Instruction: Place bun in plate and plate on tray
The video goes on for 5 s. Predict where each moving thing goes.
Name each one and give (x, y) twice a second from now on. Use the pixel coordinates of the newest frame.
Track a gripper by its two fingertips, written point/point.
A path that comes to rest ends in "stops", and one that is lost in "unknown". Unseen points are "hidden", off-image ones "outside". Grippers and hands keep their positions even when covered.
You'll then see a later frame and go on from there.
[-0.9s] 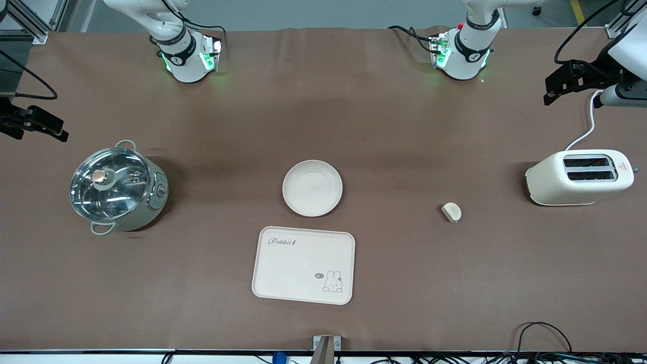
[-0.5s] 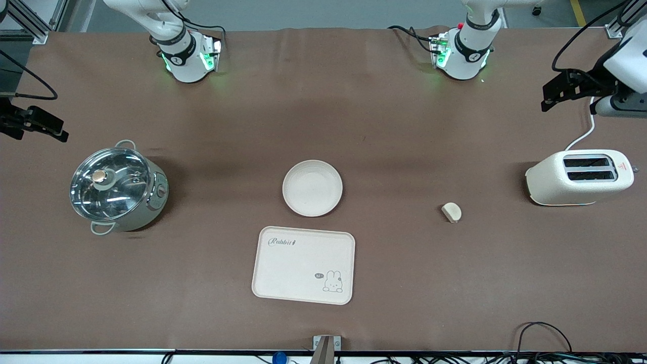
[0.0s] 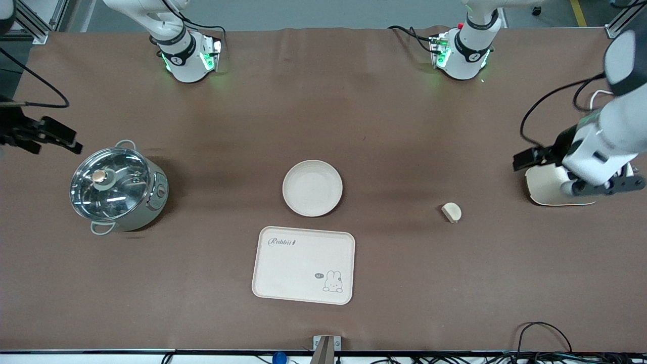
small pale bun: (452, 211) (452, 211) (452, 211) (451, 211) (425, 207) hidden hidden hidden (332, 206) (320, 248) (313, 267)
round cream plate: (312, 188) (312, 188) (312, 188) (312, 188) (312, 188) (312, 188) (312, 188) (314, 188) (318, 202) (307, 245) (300, 264)
robot's left gripper: (516, 168)/(553, 164) (471, 206)/(500, 198) (451, 213)/(475, 203) (445, 214)/(459, 207) (414, 210)/(421, 206) (344, 191)/(352, 187) (317, 191)/(328, 185) (310, 200)/(333, 188) (397, 217)/(424, 201) (504, 191)/(542, 181) (559, 133)/(607, 131)
robot's right gripper: (45, 152)/(83, 152) (140, 188)/(169, 185) (221, 195)/(246, 193) (272, 187)/(296, 185) (274, 186)/(298, 184) (275, 186)/(299, 184) (283, 187)/(293, 186) (287, 188)/(289, 188) (289, 199)/(290, 199) (278, 240)/(279, 240) (272, 257)/(274, 257)

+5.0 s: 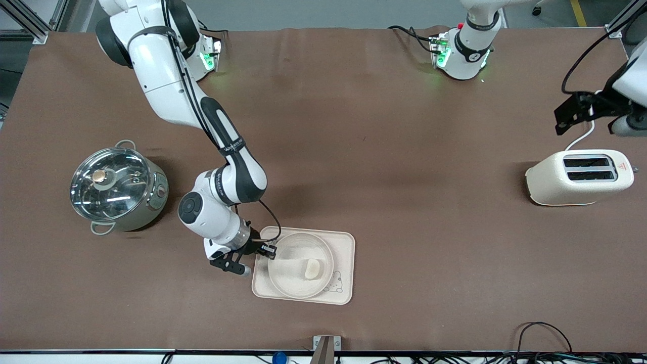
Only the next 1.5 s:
robot's left gripper: (559, 131)/(608, 130) (556, 104)/(604, 105) stops
robot's right gripper: (272, 257)/(274, 257) (262, 248)/(281, 252) (147, 199)/(177, 201) (41, 144)/(79, 148)

